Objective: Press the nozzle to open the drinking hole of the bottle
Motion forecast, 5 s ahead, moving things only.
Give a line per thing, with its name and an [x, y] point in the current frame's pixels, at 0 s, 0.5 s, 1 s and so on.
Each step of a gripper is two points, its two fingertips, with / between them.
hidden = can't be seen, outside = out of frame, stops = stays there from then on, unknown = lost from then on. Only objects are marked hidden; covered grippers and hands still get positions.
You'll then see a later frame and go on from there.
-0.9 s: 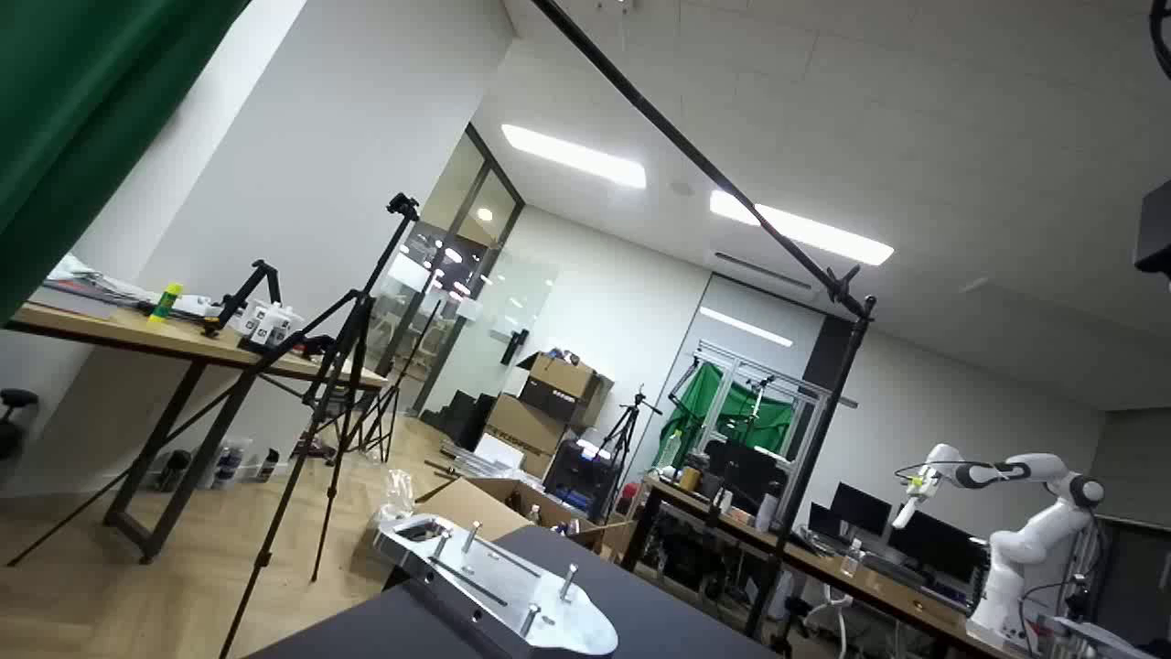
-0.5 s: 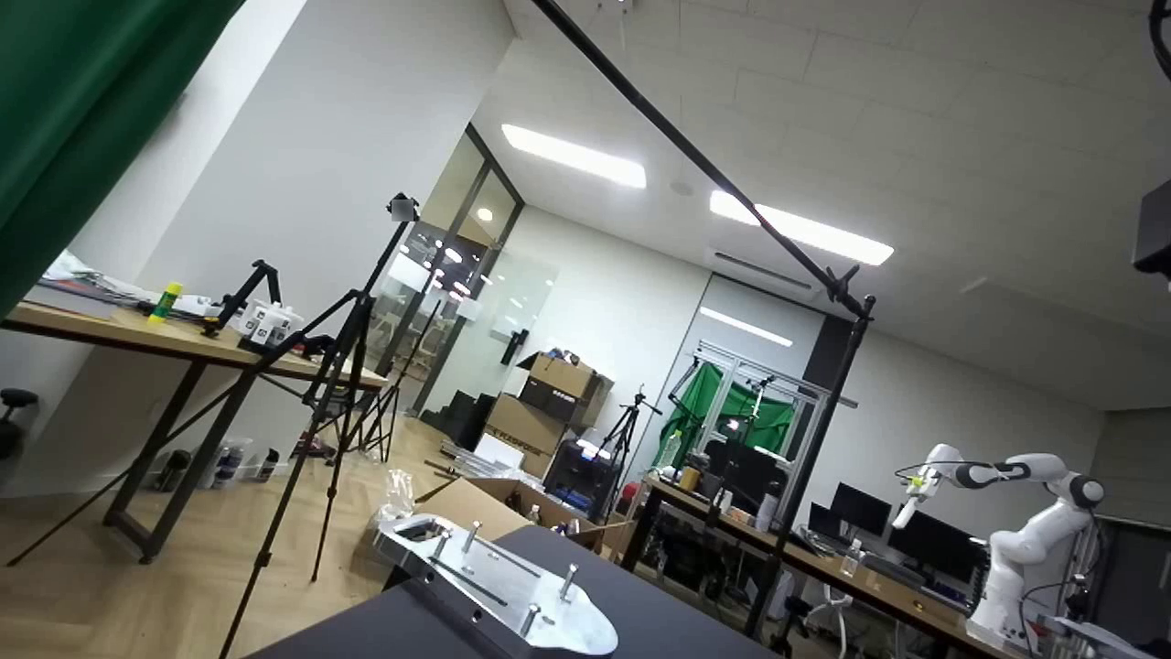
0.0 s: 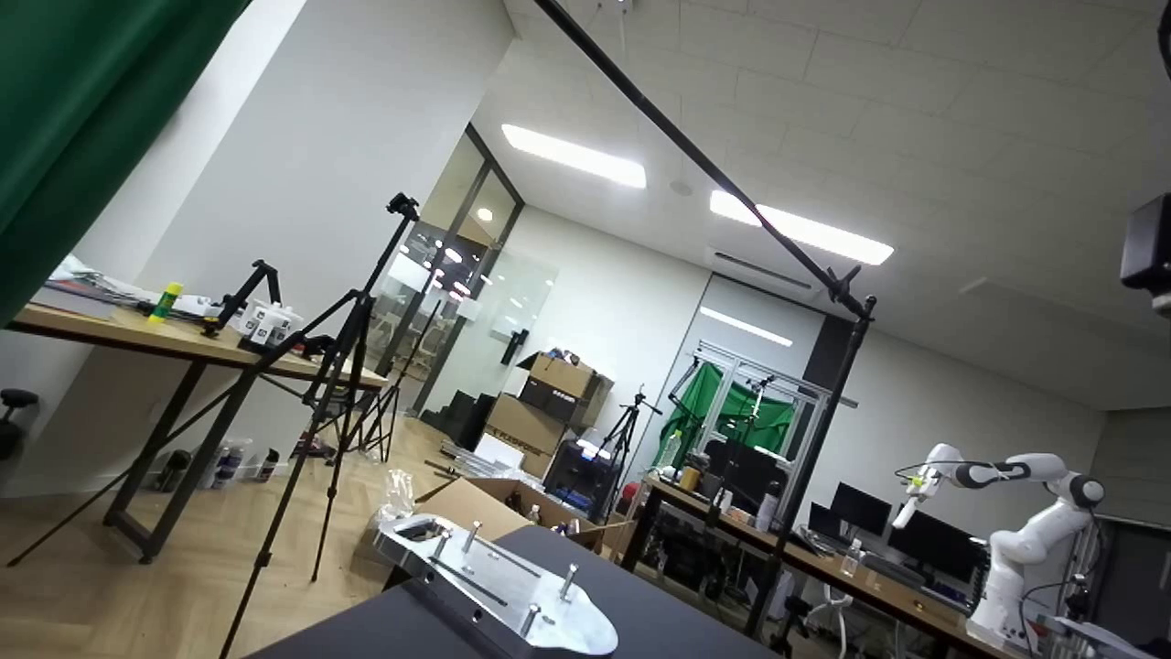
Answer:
black robot gripper: outside outside outside [1118, 524]/[1125, 519] [1114, 570]/[1121, 564] [1106, 608]/[1112, 600] [1100, 630]/[1104, 621] [1103, 633]/[1107, 624] [1100, 633]/[1104, 624] outside outside

